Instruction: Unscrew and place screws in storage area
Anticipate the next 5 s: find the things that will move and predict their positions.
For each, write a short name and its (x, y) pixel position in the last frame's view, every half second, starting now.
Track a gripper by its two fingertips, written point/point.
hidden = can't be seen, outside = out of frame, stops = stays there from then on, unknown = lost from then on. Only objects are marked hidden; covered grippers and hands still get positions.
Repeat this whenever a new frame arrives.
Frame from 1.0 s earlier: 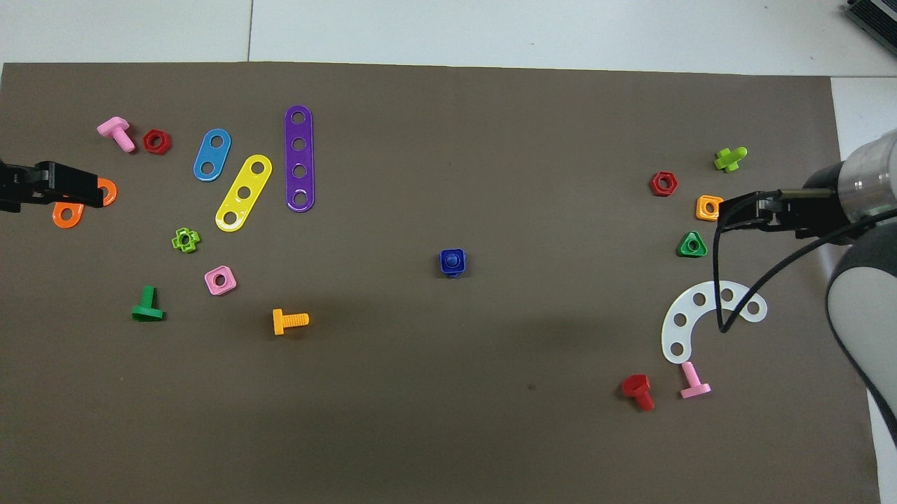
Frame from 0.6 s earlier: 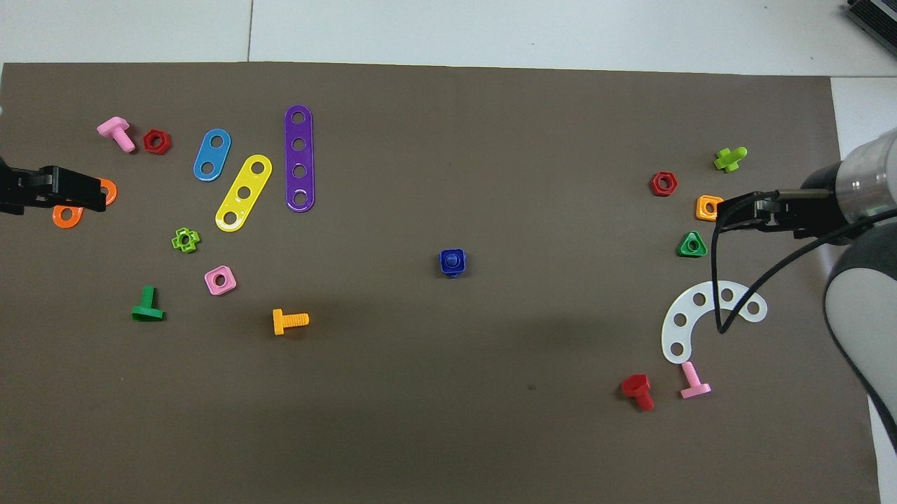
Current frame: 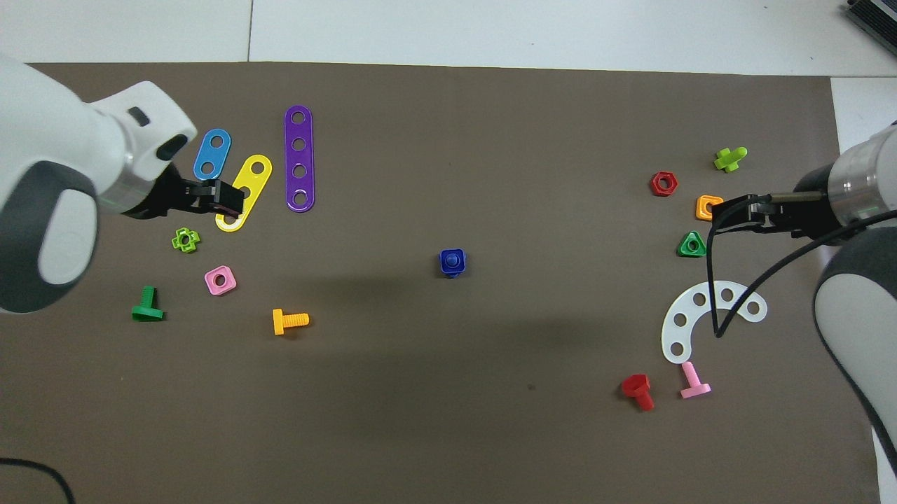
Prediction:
blue square nut: (453, 260) (453, 260) (453, 260) hidden hidden (363, 209) (294, 227) (269, 250) stops
left gripper: (238, 211)/(241, 197) (380, 235)/(384, 224) (477, 257)/(484, 247) (464, 264)/(470, 250) (434, 256)/(442, 241) (380, 226)/(391, 213) (290, 232)/(302, 221) (264, 242)/(275, 228) (243, 218)/(251, 203) (174, 211)/(179, 193) (126, 209)/(127, 192)
right gripper: (713, 227)/(713, 211) (713, 229)/(713, 213) (713, 233)/(713, 217) (712, 234)/(712, 219) (712, 235)/(712, 220) (712, 235)/(712, 220) (710, 236)/(710, 221) (664, 232)/(664, 217) (554, 222)/(554, 209) (497, 224)/(497, 211) (445, 244)/(445, 229)

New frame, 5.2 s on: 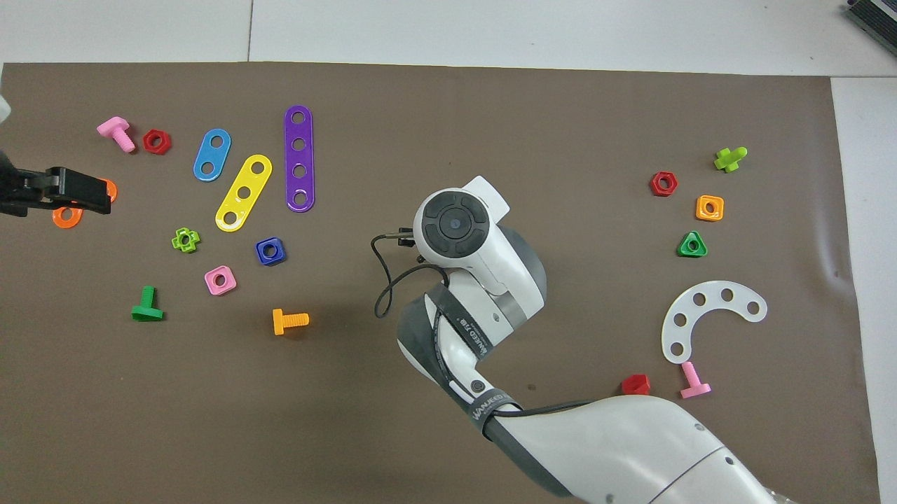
blue triangular-head screw: hidden hidden hidden hidden (597, 253) (622, 252) stops
right gripper: (428, 251)/(428, 235) (439, 262)/(445, 247) (454, 260)/(459, 247) (529, 257)/(533, 245) (594, 258)/(598, 246) (620, 258)/(624, 243) (650, 236)/(653, 220) (687, 205)/(687, 190) (715, 196)/(716, 179) (732, 214)/(733, 197) (731, 219)/(732, 202)

